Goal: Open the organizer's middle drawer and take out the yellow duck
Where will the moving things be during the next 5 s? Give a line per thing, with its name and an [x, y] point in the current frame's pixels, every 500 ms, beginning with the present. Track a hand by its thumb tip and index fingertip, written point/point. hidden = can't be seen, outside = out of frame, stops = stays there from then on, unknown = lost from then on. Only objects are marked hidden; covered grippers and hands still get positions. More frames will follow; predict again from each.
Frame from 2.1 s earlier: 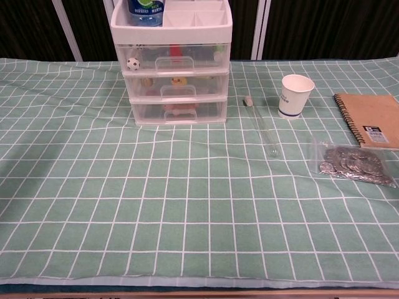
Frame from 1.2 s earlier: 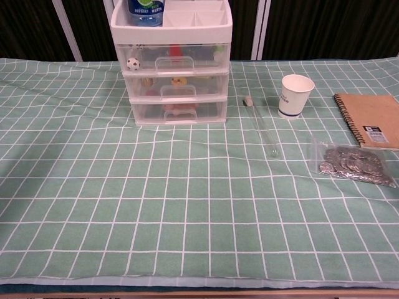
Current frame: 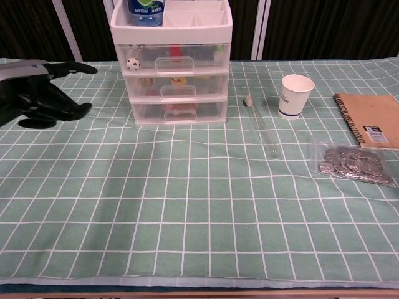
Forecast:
white drawer organizer: [175, 60] [175, 60] [175, 60] [175, 60] [175, 60] [176, 59] [180, 60] stops
robot hand: [89, 106]/[96, 71] [156, 116]/[156, 89] [186, 123]/[180, 98] [198, 119]/[190, 95] [201, 116]/[190, 95] [207, 115]/[194, 95] [212, 115]/[199, 96] [215, 123]/[207, 104] [211, 130]/[208, 108] [196, 128]/[202, 98] [168, 100]/[180, 67]

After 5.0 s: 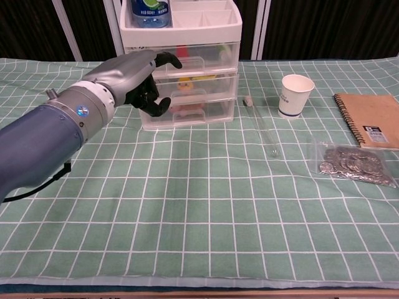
yellow duck: [185, 85] [185, 85] [185, 85] [185, 86] [181, 86] [177, 87] [178, 92] [177, 98] [177, 104] [176, 109] [176, 113]
clear plastic drawer: [184, 80] [184, 80] [184, 80] [184, 82] [180, 83] [177, 85] [178, 91] [178, 98] [177, 105] [177, 109] [178, 112]
white drawer organizer: [183, 61] [183, 61] [183, 61] [183, 61] [178, 61] [175, 61] stops
robot hand: [168, 100]/[180, 67] [161, 107]/[171, 78] [158, 112]/[168, 85] [145, 100]/[153, 92] [129, 100]/[137, 91] [124, 101]/[133, 92] [124, 109]/[133, 100] [120, 117]/[130, 109] [117, 123]/[127, 115] [115, 127]/[126, 120] [114, 132]/[126, 125]

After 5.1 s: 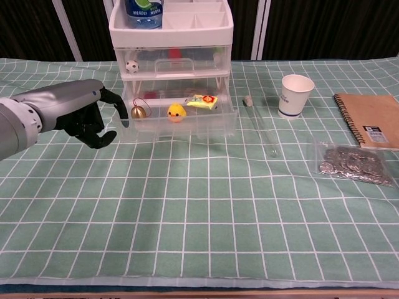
yellow duck: [176, 113] [177, 113] [177, 113] [177, 113] [177, 113] [177, 113] [177, 114] [176, 116] [176, 116] [189, 97] [175, 116]
robot hand: [114, 133]/[127, 126] [122, 146]/[137, 104] [145, 107]/[166, 76] [154, 105]/[178, 85] [160, 114]/[183, 98] [163, 116]/[186, 101] [163, 119]/[183, 106] [167, 121]/[182, 112] [169, 123]/[184, 113] [181, 104]/[197, 93] [165, 124]/[185, 112]

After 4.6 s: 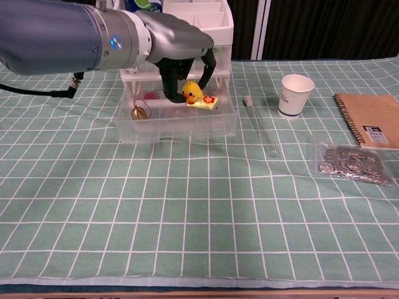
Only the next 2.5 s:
yellow duck: [192, 92] [171, 122] [139, 166] [126, 194] [123, 205] [123, 206]
robot hand: [184, 99]/[200, 88] [161, 130]/[181, 117] [129, 172]/[149, 161] [116, 200]/[138, 184] [110, 197]/[140, 167] outside

